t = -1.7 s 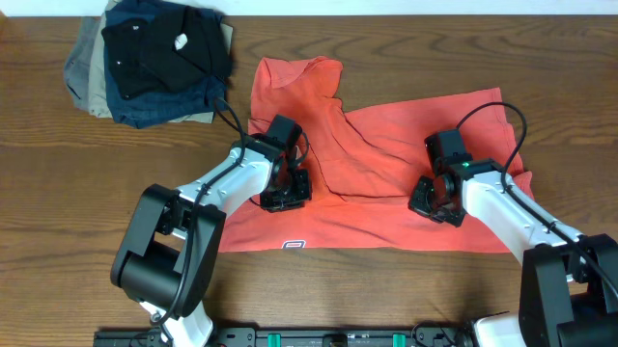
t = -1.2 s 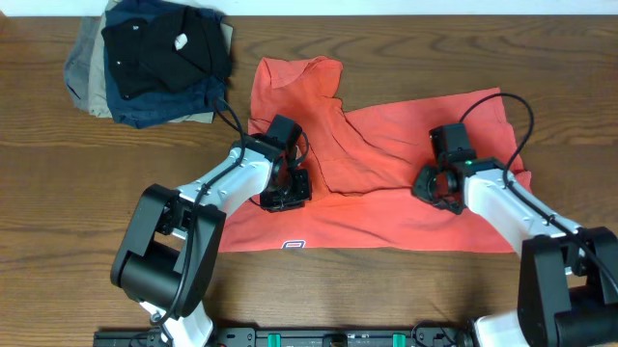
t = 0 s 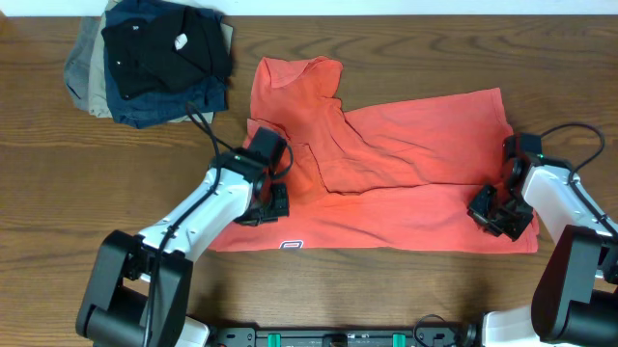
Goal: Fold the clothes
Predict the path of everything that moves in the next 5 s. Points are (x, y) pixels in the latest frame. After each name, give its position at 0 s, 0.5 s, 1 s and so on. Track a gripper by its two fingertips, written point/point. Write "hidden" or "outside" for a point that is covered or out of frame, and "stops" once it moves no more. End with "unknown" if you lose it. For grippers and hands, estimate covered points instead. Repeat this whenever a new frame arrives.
red t-shirt: (374, 173) (363, 182) (357, 187) (357, 188) (356, 188) (356, 188) (362, 203) (366, 213) stops
robot's left gripper: (272, 214)/(273, 214) (266, 236)/(267, 236) (247, 272)/(248, 272) (248, 249)/(249, 249) (260, 247)/(261, 247) (259, 252)/(260, 252) (260, 267)/(261, 266) (251, 283)/(251, 283) (238, 210)/(283, 197) (231, 128)/(265, 117) (245, 118)/(271, 110)
robot's right gripper: (483, 228)/(484, 229) (493, 247)/(493, 247) (507, 262)/(507, 262) (517, 229)/(517, 229) (498, 224)/(498, 224) (495, 236)/(495, 236) (504, 259)/(504, 259) (540, 270)/(540, 270) (519, 196)/(548, 227) (493, 194)/(524, 217) (494, 192)/(524, 215)

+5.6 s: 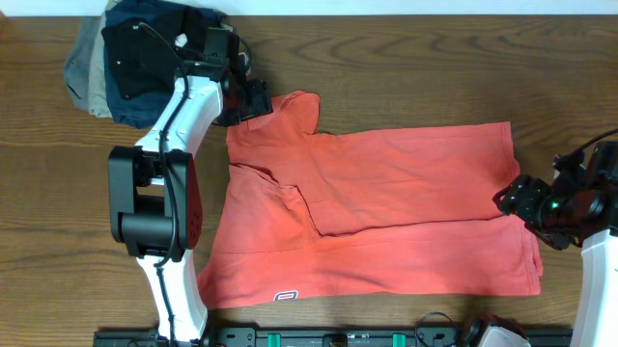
red t-shirt: (366, 213) (366, 213) (366, 213) (366, 213) (366, 213) (366, 213) (366, 213) (366, 213) (366, 213) (367, 217) (370, 227)
robot's left gripper: (245, 113)/(270, 105) (248, 115)/(272, 108) (260, 110)/(260, 110) (259, 111)/(260, 111) (259, 112)/(260, 112) (259, 112)/(260, 112) (259, 112)/(260, 112) (259, 112)/(260, 112) (260, 111)/(261, 111) (254, 111)/(255, 110) (242, 168)/(243, 168)
robot's right gripper: (496, 197)/(527, 220) (496, 196)/(527, 220) (500, 186)/(532, 208) (536, 106)/(566, 130) (519, 101)/(543, 116) (490, 115)/(512, 125) (496, 121)/(518, 130) (495, 126)/(512, 133) (505, 131)/(505, 131) (518, 147)/(518, 147) (532, 145)/(532, 145)

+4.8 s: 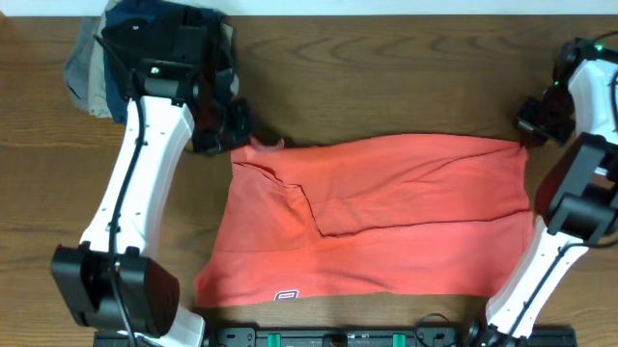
red t-shirt: (370, 222) (370, 235) (368, 240) (365, 244) (363, 251) (365, 251) (365, 251) (365, 251) (363, 252) (361, 254) (359, 255)
robot's left gripper: (246, 147)/(247, 147) (230, 182)/(231, 182) (226, 221)/(227, 221) (225, 257)/(226, 257) (221, 272)/(222, 272) (216, 285)/(220, 283) (210, 288)/(237, 277) (233, 234)/(256, 227) (242, 240)/(265, 236) (243, 237)/(244, 237) (215, 254)/(223, 252)
robot's right gripper: (526, 145)/(526, 145) (532, 160)/(532, 160) (550, 174)/(550, 174) (537, 216)/(537, 216) (564, 230)/(564, 230) (554, 225)/(559, 229) (532, 212)/(554, 228) (514, 202)/(536, 217) (509, 199)/(531, 214) (509, 199)/(531, 214) (509, 206)/(531, 220)

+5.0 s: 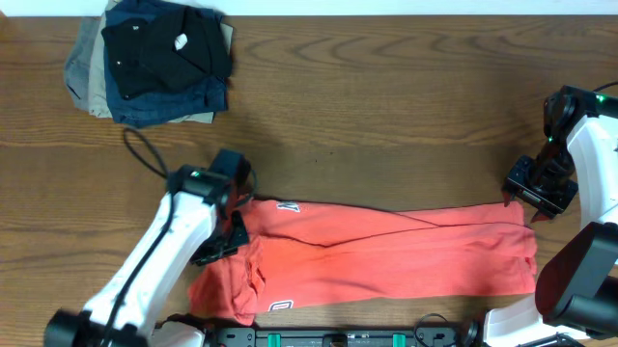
robot's left gripper: (215, 254)/(223, 252) (190, 260)/(230, 245) (237, 237)/(275, 232) (254, 244)/(281, 243) (261, 257)/(262, 257) (263, 277)/(264, 277) (258, 296)/(260, 296) (254, 292)/(282, 296) (277, 258)/(282, 259) (258, 248)/(259, 248) (250, 240)/(251, 240)
robot's right gripper: (509, 206)/(531, 220) (504, 204)/(526, 217) (484, 196)/(507, 207) (480, 195)/(503, 206) (479, 194)/(503, 206) (479, 194)/(503, 206) (480, 196)/(503, 207) (479, 196)/(503, 207) (488, 212)/(488, 212) (470, 244)/(470, 244) (459, 250)/(459, 251)

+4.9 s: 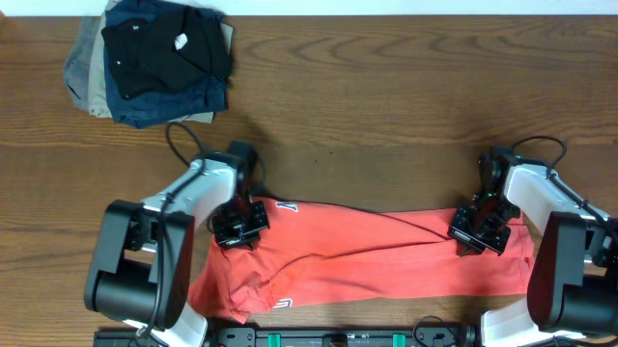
red t-shirt: (355, 256) (330, 229) (307, 228) (285, 226) (279, 226) (305, 226) (328, 226) (331, 225) (321, 227) (318, 227) (315, 227)
robot's left gripper: (254, 245)/(255, 245) (220, 228)/(220, 227) (157, 212)/(158, 211) (147, 215)/(183, 185) stops
robot's right gripper: (459, 253)/(459, 253) (437, 213)/(440, 215) (444, 180)/(465, 193) (439, 194)/(477, 214) (414, 204)/(434, 215) (438, 224)/(438, 224) (501, 197)/(502, 197) (437, 191)/(437, 191) (382, 209)/(383, 209) (352, 223)/(370, 224) (374, 218)/(391, 219)

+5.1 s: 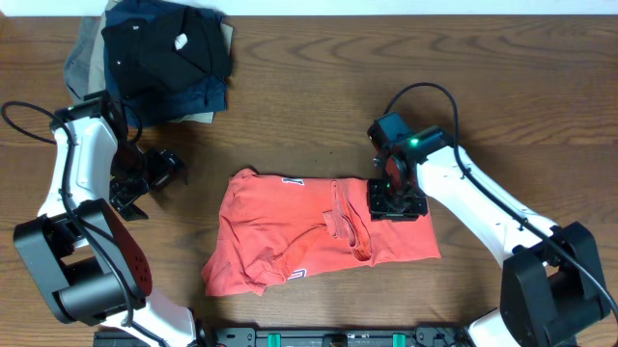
red t-shirt: (315, 227) (315, 227) (315, 227) (315, 227) (315, 227) (315, 227) (308, 225) (292, 223) (276, 220) (292, 221) (314, 223)
robot's left gripper: (149, 214)/(185, 184) (149, 214)/(185, 184) (149, 214)/(185, 184) (149, 214)/(185, 185) (166, 218)/(202, 191) (209, 236)/(244, 215) (228, 244)/(255, 228) (225, 241)/(227, 241) (194, 207)/(195, 207) (258, 202)/(259, 202) (326, 214)/(327, 213)
robot's right gripper: (373, 218)/(390, 219) (348, 245)/(368, 244) (342, 247)/(347, 248) (338, 253)/(354, 253) (406, 166)/(452, 177) (468, 160)/(512, 183) stops

